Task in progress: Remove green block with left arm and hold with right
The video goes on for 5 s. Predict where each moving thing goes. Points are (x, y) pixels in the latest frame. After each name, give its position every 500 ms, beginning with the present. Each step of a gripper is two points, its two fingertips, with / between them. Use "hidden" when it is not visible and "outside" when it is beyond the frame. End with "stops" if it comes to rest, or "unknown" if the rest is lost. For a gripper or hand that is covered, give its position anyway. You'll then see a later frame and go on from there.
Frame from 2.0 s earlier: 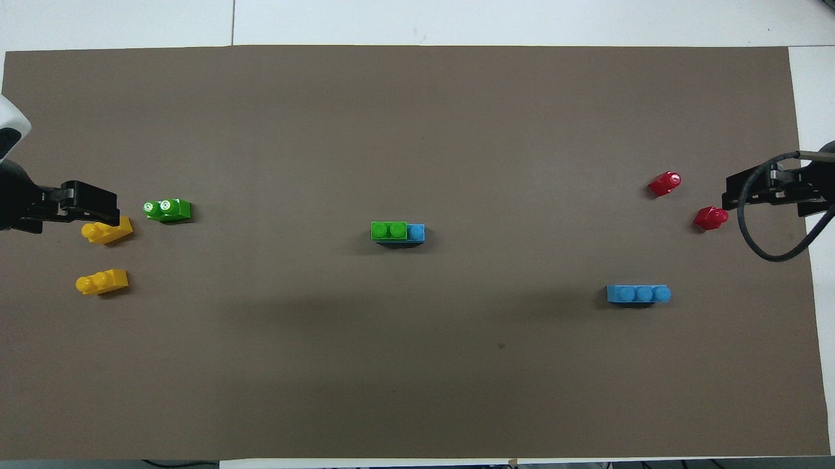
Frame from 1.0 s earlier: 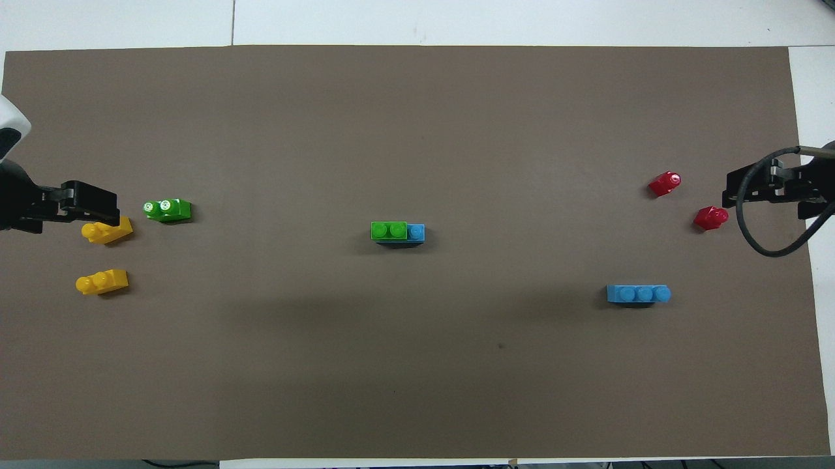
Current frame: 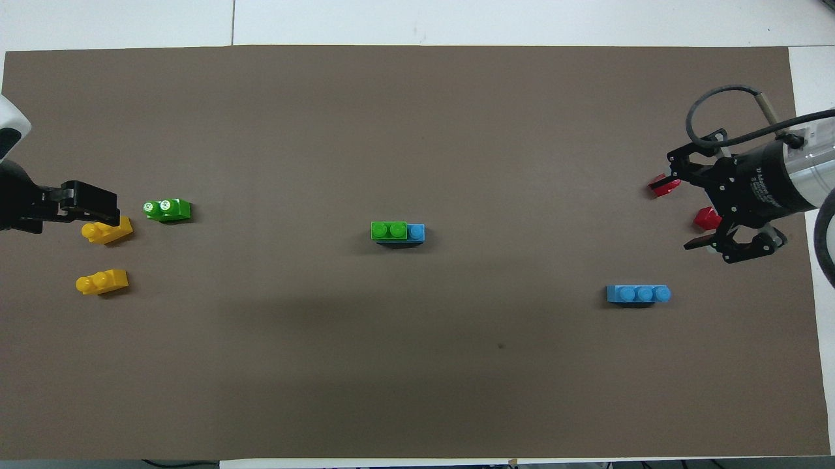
robot's left gripper: (110, 217)/(37, 224) (110, 217)/(37, 224) (110, 217)/(37, 224) (110, 217)/(37, 224) (116, 221)/(42, 229) (169, 223)/(106, 256) (229, 207)/(195, 270) (276, 204)/(265, 271) (313, 195)/(312, 251) (346, 194)/(353, 243) (352, 191)/(363, 238)
robot's right gripper: (690, 241)/(659, 186) (630, 239)/(612, 182) (580, 228)/(570, 174) (540, 231)/(532, 180) (507, 229)/(502, 181) (477, 240)/(473, 194) (455, 246)/(452, 201) (436, 250)/(434, 207) (426, 252)/(424, 209) (422, 253)/(421, 211) (419, 253)/(418, 212)

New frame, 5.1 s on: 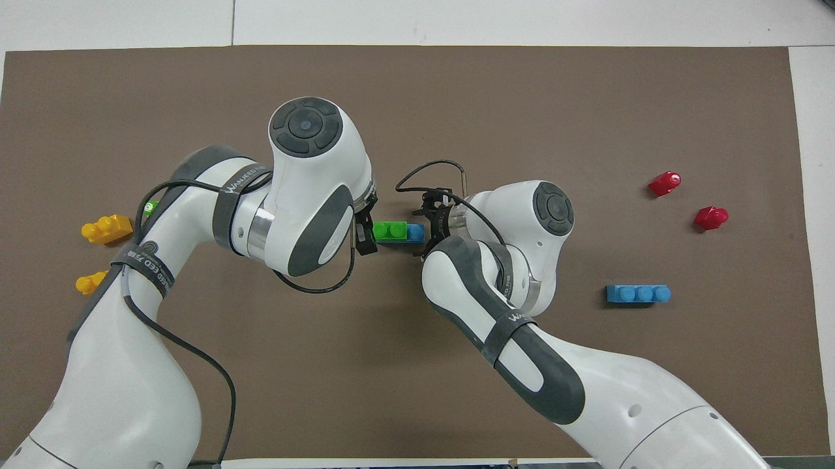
green block: (389, 231) (389, 231) (389, 233) (389, 233) hidden (380, 229) (334, 229) (259, 250) (190, 268) (153, 280) (158, 281)
long blue block: (398, 234) (398, 234) (398, 234) (398, 234) (398, 234) (398, 234) (398, 232) (429, 209) (508, 194) (594, 205) (615, 223)
robot's left gripper: (355, 191)/(367, 238) (371, 208)/(381, 254) (376, 210)/(386, 256) (383, 216)/(392, 262) (383, 221)/(392, 258) (382, 217)/(386, 235) (326, 220)/(327, 239) (269, 243)/(263, 262) (190, 258)/(172, 271) (151, 271)/(131, 277) (171, 278)/(153, 282)
robot's right gripper: (418, 252)/(417, 214) (413, 246)/(413, 219) (409, 242)/(409, 225) (409, 242)/(409, 225) (409, 242)/(409, 225) (409, 241)/(409, 225) (409, 241)/(409, 225) (418, 217)/(419, 200) (528, 200)/(526, 181) (613, 215)/(610, 197) (625, 236)/(623, 219)

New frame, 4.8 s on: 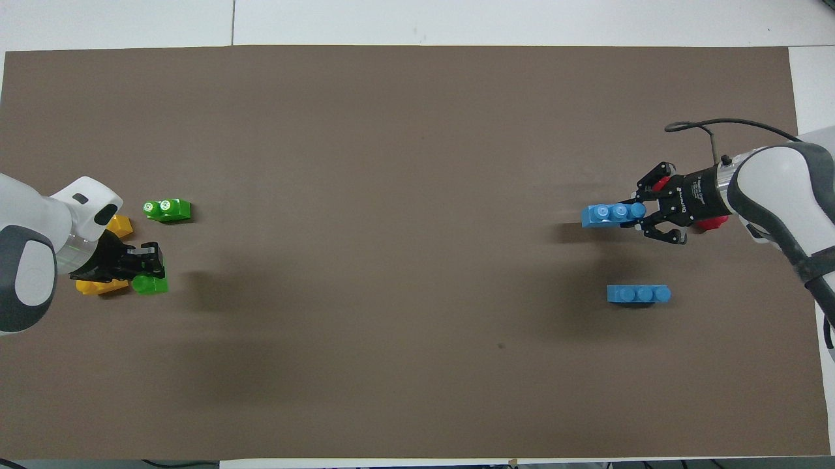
green block: (149, 280) (168, 283) (174, 283) stops
long blue block: (613, 214) (617, 234) stops
robot's left gripper: (162, 273)/(143, 277) (175, 277)/(158, 281) (189, 276)/(157, 283) (158, 257)/(106, 267) (126, 253)/(67, 265) (102, 235)/(38, 248) (96, 214)/(32, 226) (103, 222)/(39, 234) (105, 231)/(40, 242) (107, 222)/(42, 233) (109, 222)/(44, 232)
robot's right gripper: (625, 227)/(622, 209) (627, 242)/(624, 225) (625, 246)/(622, 229) (625, 245)/(622, 228) (623, 245)/(619, 225) (625, 240)/(619, 207) (635, 228)/(627, 188) (672, 208)/(657, 159) (718, 192)/(677, 149) (769, 194)/(707, 178) (801, 194)/(730, 188)

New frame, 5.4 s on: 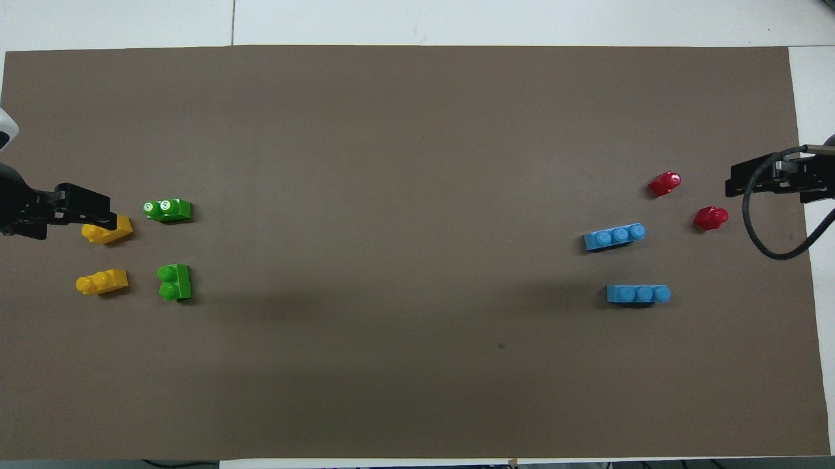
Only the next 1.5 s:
robot's left gripper: (108, 221)/(41, 231) (146, 219)/(75, 218) (144, 219)/(74, 218) (137, 217)/(66, 217)

